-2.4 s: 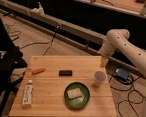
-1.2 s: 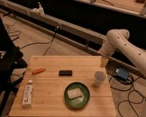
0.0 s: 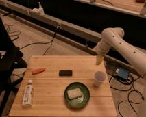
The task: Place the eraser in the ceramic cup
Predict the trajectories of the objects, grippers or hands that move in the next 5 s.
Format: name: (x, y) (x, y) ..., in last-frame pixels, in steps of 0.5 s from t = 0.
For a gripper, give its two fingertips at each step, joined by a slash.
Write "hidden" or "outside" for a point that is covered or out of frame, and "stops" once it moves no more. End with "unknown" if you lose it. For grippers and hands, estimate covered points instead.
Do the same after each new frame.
black eraser: (65, 73) (65, 73) (65, 73) (65, 73) (65, 73) (65, 73) (65, 73) (65, 73) (66, 74) (70, 64) (74, 55)
robot's right gripper: (96, 65)/(93, 52) (83, 66)/(80, 53) (79, 66)/(76, 53) (77, 73)/(73, 61) (71, 78)/(67, 67) (68, 78)/(65, 68) (64, 80)/(62, 69) (63, 79)/(61, 73) (61, 74)/(61, 73) (63, 66)/(63, 65) (69, 53)/(70, 52)

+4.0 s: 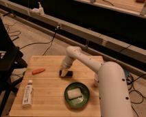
black eraser: (66, 74) (70, 64) (74, 55) (81, 51) (84, 50) (88, 47) (95, 47) (106, 55) (108, 56) (106, 59) (105, 63)
robot's right gripper: (61, 74)/(61, 73) (63, 66)/(63, 65) (69, 53)/(70, 52) (81, 47)/(81, 46) (82, 47)/(82, 46) (85, 42)/(86, 41) (95, 43)/(95, 42) (106, 50)/(106, 50) (106, 51)/(107, 51) (104, 54)/(105, 53) (104, 59)/(104, 58)

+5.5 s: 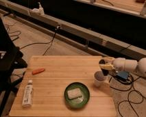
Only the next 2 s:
black eraser: (104, 68) (101, 71) (100, 71) (99, 75) (99, 80)
robot's right gripper: (102, 64)/(103, 62) (98, 70)/(101, 63) (97, 71)/(101, 60) (98, 70)/(102, 60) (99, 68)/(103, 58)

